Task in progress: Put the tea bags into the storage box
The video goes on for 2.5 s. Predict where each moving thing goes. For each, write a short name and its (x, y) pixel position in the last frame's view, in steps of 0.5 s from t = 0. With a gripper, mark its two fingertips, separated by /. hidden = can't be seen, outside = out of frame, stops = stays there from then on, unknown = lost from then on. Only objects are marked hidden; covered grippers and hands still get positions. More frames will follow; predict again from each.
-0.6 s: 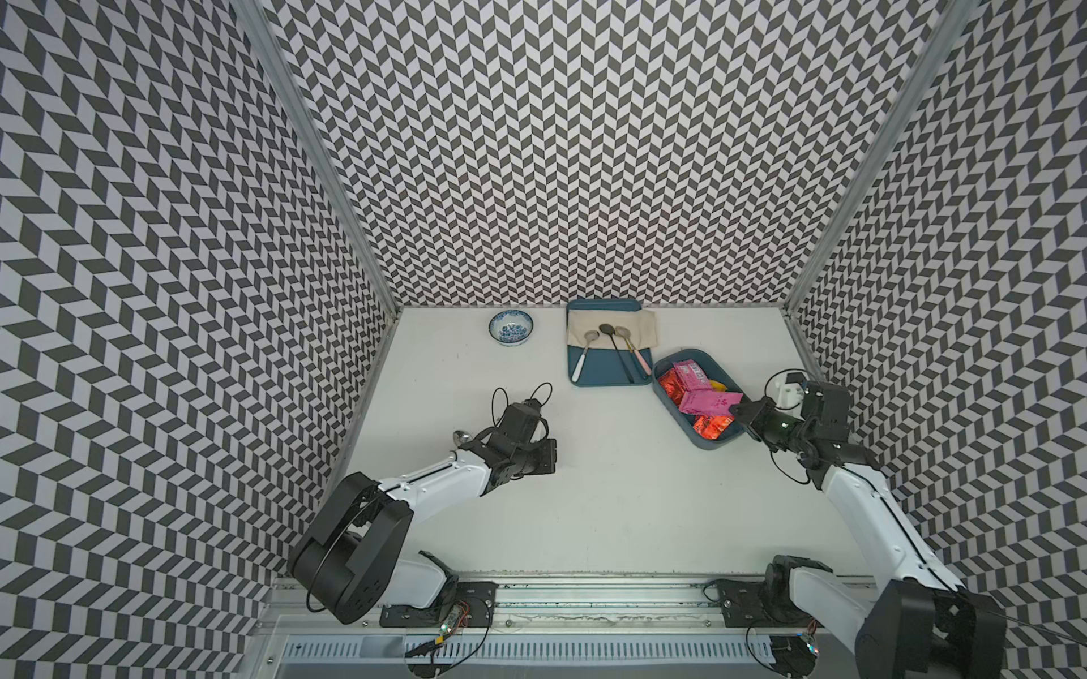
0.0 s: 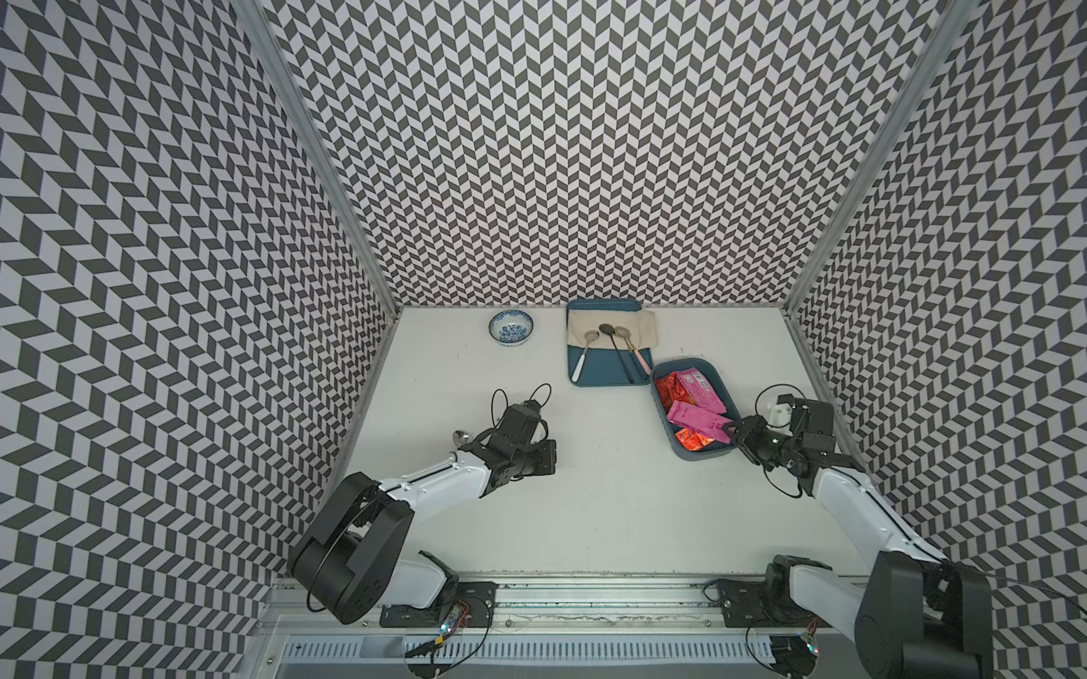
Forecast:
robot's left gripper: (554, 458)/(555, 458) (534, 439)/(550, 437) (453, 387)/(493, 381) (438, 393)/(480, 390) stops
robot's right gripper: (723, 426)/(732, 436) (739, 390)/(764, 406) (730, 366)/(764, 372) (714, 398)/(757, 398) (716, 381)/(759, 380) (714, 384)/(757, 383)

